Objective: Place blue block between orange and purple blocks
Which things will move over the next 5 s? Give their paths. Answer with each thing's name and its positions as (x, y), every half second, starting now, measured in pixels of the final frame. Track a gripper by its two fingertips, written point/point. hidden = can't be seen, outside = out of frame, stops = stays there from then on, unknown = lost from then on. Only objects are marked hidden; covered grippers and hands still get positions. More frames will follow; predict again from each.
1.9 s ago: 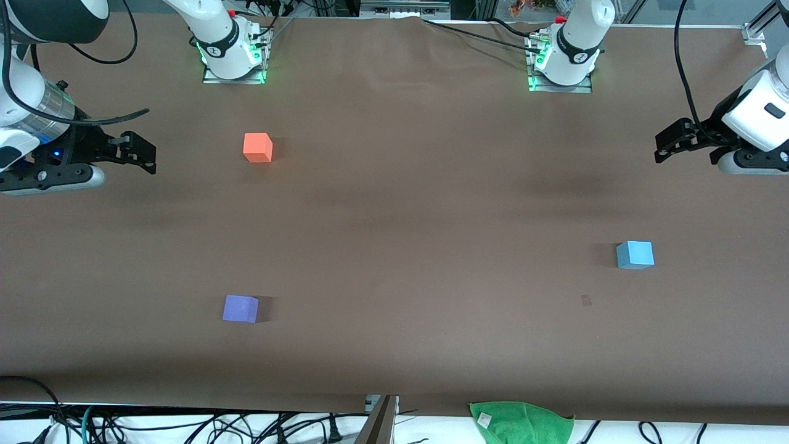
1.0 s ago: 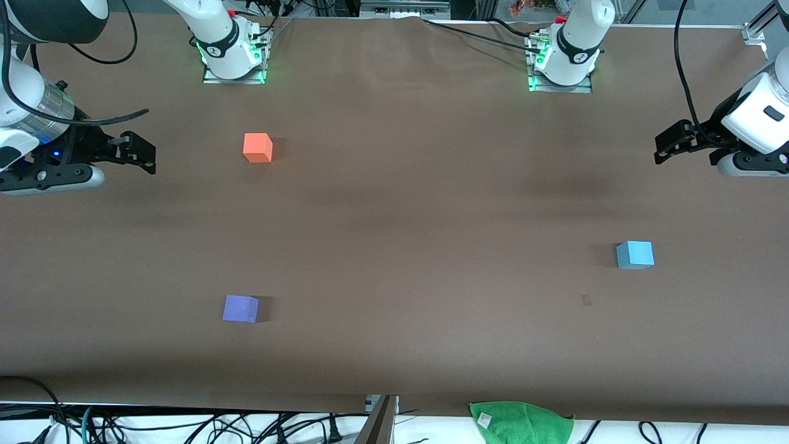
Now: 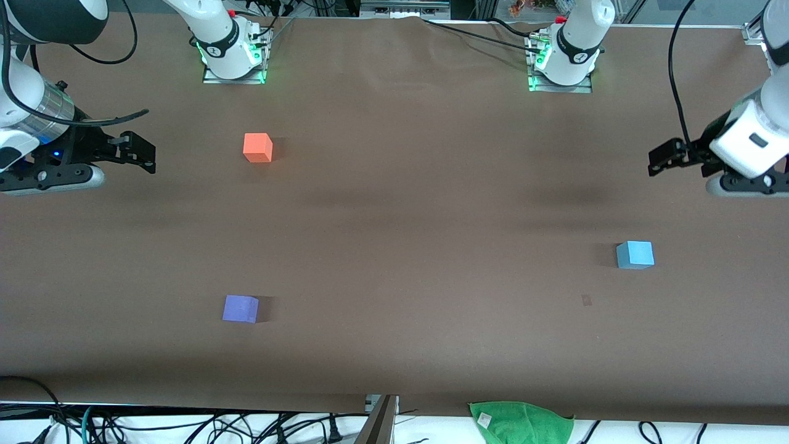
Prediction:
light blue block: (635, 254) (635, 254) (635, 254) (635, 254) (635, 254) (635, 254) (634, 252) (558, 222) hidden hidden hidden
robot's left gripper: (652, 171)/(701, 171) (646, 226)/(689, 224) (631, 252)/(667, 252) (628, 252)/(661, 255) (622, 253)/(655, 256) (621, 254)/(642, 256) (626, 258)/(648, 260) (551, 216)/(574, 222) (434, 208)/(457, 213) (393, 210)/(414, 213) (394, 212)/(414, 213)

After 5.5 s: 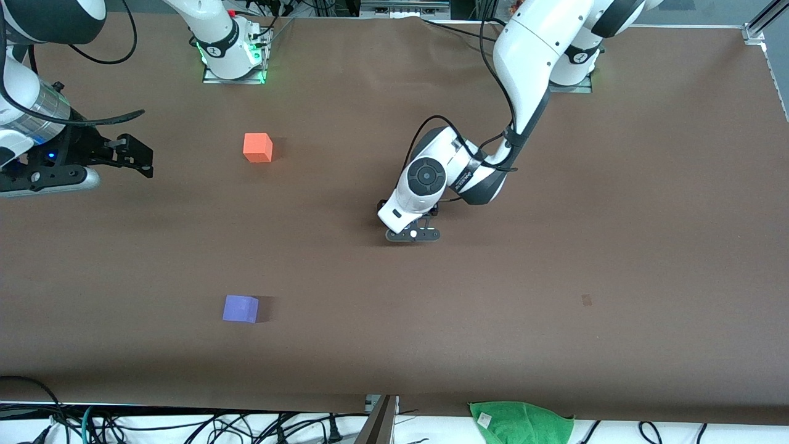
light blue block: hidden (404, 215) (404, 215) (404, 215) (404, 215) (404, 215) (404, 215) (404, 215) (404, 215) (404, 215) (389, 224)
robot's left gripper: (388, 213)/(420, 213) (394, 191)/(430, 192) (499, 161)/(544, 158) (620, 163)/(669, 159) (640, 167)/(689, 169) (643, 157)/(694, 159) stops
robot's right gripper: (97, 179)/(148, 174) (97, 179)/(148, 174) (102, 179)/(152, 174) (104, 179)/(155, 173) (127, 196)/(174, 188) (147, 203)/(192, 196) (227, 214)/(266, 207) (367, 194)/(402, 195) (389, 206)/(421, 208) (392, 215)/(416, 217) (376, 227)/(397, 229)

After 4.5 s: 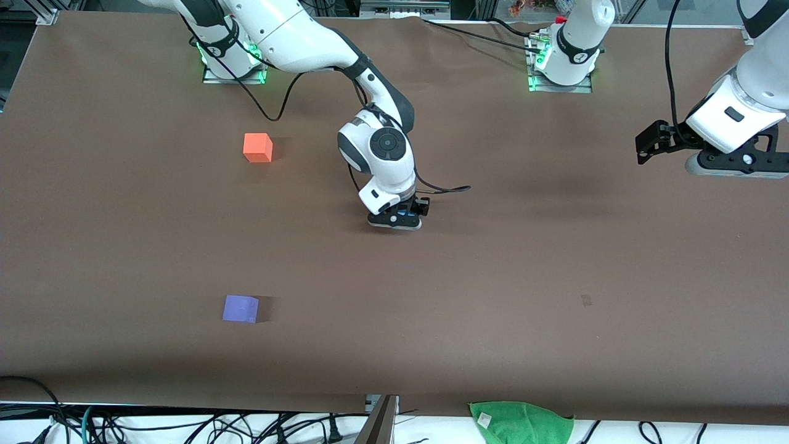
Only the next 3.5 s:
light blue block: (404, 215) (388, 224) (289, 237) (274, 230) (259, 224) (253, 221) stops
robot's right gripper: (392, 215)/(416, 217) (374, 227)/(395, 229) (278, 234)/(300, 234) (247, 223)/(267, 221) (244, 222)/(265, 221) (241, 222)/(264, 221) (226, 215)/(259, 215) (190, 186)/(230, 184)

